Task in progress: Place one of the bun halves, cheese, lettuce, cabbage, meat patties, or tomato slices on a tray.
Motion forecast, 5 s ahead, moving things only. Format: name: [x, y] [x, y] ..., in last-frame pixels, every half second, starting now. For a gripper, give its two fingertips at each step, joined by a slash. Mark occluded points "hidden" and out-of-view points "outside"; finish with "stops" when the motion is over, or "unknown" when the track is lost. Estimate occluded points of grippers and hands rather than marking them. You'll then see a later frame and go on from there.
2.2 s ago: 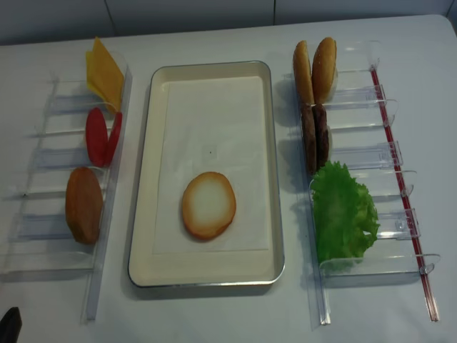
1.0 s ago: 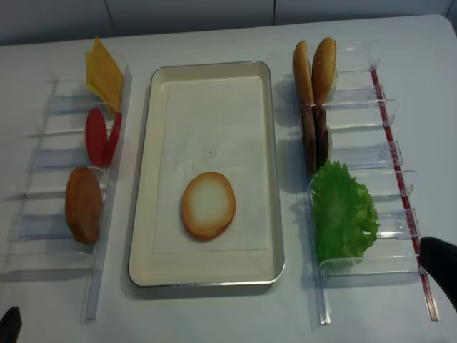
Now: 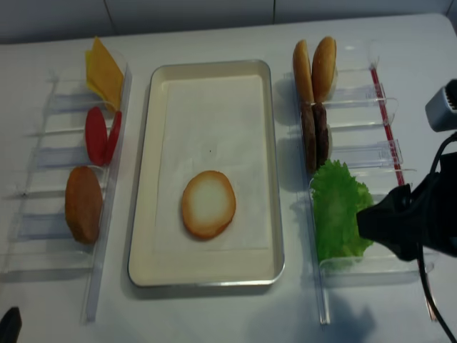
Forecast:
round green lettuce leaf: [337, 212] [337, 212] [337, 212] [337, 212] [332, 208] [321, 198] [309, 187] [245, 191] [180, 194] [180, 195] [181, 198]
right gripper: [358, 224]/[365, 219] [346, 220]/[362, 219] [332, 217]/[352, 217] [324, 214]/[341, 214] [325, 210]/[333, 210] [318, 201]/[326, 200] [312, 191]/[318, 190] [237, 188]/[244, 188] [162, 186]/[169, 186] stops

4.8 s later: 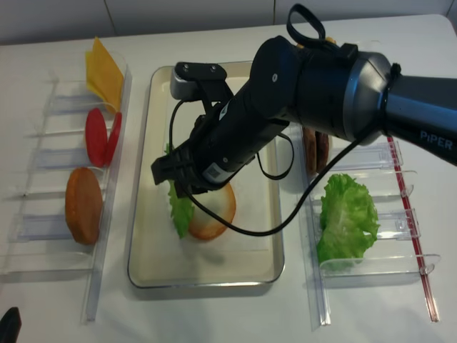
round green lettuce leaf: [181, 191] [181, 207] [194, 204] [200, 201] [201, 203] stops
right gripper: [157, 178]/[164, 179] [167, 194]/[174, 194] [178, 194]/[184, 194] [183, 192]/[190, 192] [184, 199]/[200, 204] [189, 184]/[206, 192] [219, 167]/[240, 176] [290, 145]/[311, 151] [347, 192]/[368, 194] [383, 255]/[389, 251] outside

